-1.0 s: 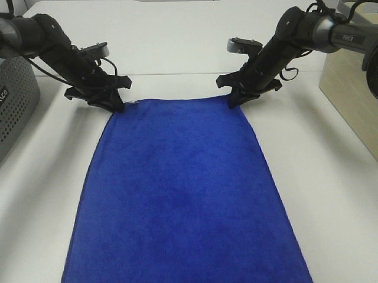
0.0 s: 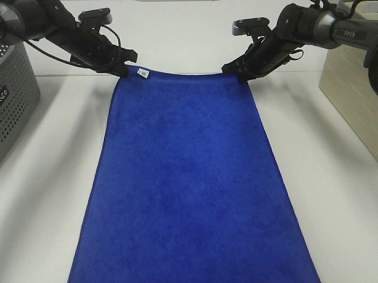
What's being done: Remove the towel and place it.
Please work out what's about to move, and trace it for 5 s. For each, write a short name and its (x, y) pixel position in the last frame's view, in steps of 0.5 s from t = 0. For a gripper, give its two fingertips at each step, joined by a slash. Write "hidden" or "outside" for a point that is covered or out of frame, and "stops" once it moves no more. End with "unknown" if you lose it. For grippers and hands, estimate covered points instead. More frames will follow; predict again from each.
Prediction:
blue towel: (189, 199) (192, 189) (193, 182) (194, 179) (194, 183) (194, 187) stops
left gripper: (125, 76)/(128, 73) (138, 58)/(140, 54) (146, 49)/(148, 46) (148, 55)/(150, 53) (149, 59)/(151, 56) (146, 64)/(148, 61) (138, 63)/(146, 56) (134, 45)/(144, 42) (91, 32)/(120, 33) outside outside
right gripper: (239, 80)/(242, 82) (233, 62)/(236, 65) (230, 50)/(232, 54) (230, 51)/(231, 55) (229, 65)/(233, 70) (230, 72)/(239, 79) (232, 59)/(239, 69) (235, 29)/(239, 41) outside outside outside

